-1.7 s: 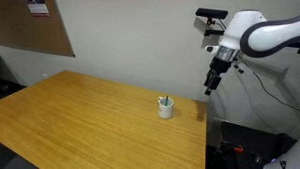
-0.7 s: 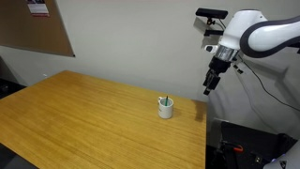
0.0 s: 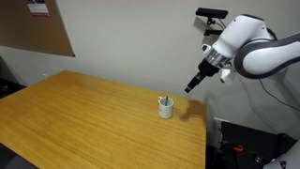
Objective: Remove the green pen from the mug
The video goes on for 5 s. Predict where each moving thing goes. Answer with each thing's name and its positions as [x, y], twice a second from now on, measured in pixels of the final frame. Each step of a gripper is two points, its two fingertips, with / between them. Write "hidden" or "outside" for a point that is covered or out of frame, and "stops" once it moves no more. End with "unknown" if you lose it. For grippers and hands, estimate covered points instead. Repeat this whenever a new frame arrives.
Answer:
gripper: [193, 84]/[187, 91] [191, 90]/[180, 94] [186, 89]/[173, 91] [185, 86]/[172, 87] [186, 86]/[173, 87] [186, 89]/[172, 89] [185, 91]/[171, 91] [185, 93]/[173, 92] [179, 96]/[167, 95] [174, 97]/[165, 96] [172, 98]/[164, 97]

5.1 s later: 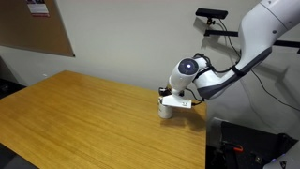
green pen: [166, 106] [166, 106] [166, 106] [166, 106] [166, 106] [166, 106] [166, 106] [165, 106] [165, 106] [165, 102] [166, 95]
gripper: [172, 98]/[164, 97] [170, 99]/[163, 98] [169, 101]/[162, 101] [169, 102]/[162, 101] [169, 102]/[162, 101] [168, 102]/[162, 102] [167, 102]/[162, 102] [165, 102]/[163, 102] [165, 102]/[163, 101] [164, 98]/[162, 98] [168, 90]/[166, 90]

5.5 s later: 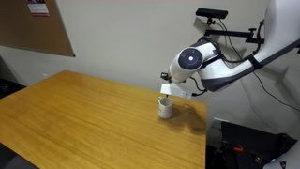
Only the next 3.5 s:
green pen: [168, 87] [161, 94] [156, 104] [155, 121] [156, 137] [161, 146] [168, 150] [175, 155]
gripper: [171, 81]/[169, 81] [164, 85]/[162, 84] [157, 95]/[155, 95] [154, 109]/[152, 110] [150, 126]/[148, 128] [155, 135]/[153, 137] [161, 139]/[159, 141] [167, 143]/[166, 146]

